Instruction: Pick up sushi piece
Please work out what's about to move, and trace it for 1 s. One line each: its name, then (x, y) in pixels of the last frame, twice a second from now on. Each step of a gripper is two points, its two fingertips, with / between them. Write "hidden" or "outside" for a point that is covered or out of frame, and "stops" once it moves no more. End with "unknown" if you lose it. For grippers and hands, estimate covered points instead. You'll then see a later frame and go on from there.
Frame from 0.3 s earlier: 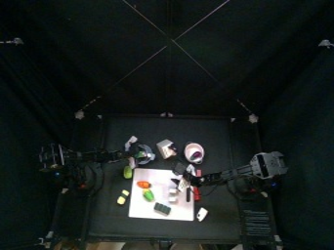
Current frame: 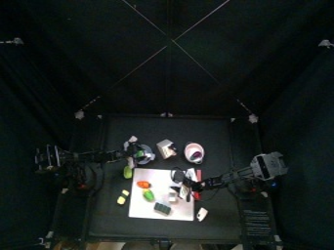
robot's left gripper: (147, 150)/(149, 160) (149, 161)/(149, 172) (149, 162)/(149, 173)
robot's right gripper: (170, 187)/(174, 178) (172, 196)/(175, 186) (172, 196)/(175, 186)

